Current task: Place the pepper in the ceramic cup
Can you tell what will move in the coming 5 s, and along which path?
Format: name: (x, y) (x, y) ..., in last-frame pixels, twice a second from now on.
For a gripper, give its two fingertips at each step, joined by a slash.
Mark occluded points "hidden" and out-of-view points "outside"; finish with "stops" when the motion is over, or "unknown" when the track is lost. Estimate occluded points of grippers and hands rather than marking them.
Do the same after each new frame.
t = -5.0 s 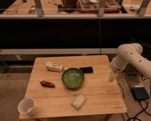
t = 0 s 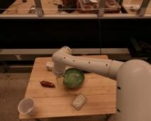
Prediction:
robot gripper: (59, 90)/(61, 84) (58, 90)/(60, 83) (58, 89)/(59, 83) (57, 89)/(58, 83) (56, 88)/(57, 83) (55, 87)/(56, 82) (54, 87)/(54, 82) (54, 86)/(53, 82) (53, 86)/(52, 82) (52, 85)/(51, 81) (51, 84)/(50, 81)

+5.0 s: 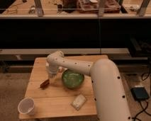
dark red pepper: (46, 84) (46, 83) (47, 81) (48, 80) (49, 79) (50, 78) (51, 77) (52, 75) (53, 74) (54, 73) (54, 72)
robot gripper: (51, 84)/(50, 81) (52, 83)/(51, 80) (53, 82)/(52, 79) (54, 81)/(53, 78) (55, 79)/(54, 77) (56, 78)/(55, 75) (57, 77)/(56, 74) (58, 76)/(57, 73) (59, 74)/(58, 72) (60, 73)/(59, 71) (61, 72)/(60, 70)

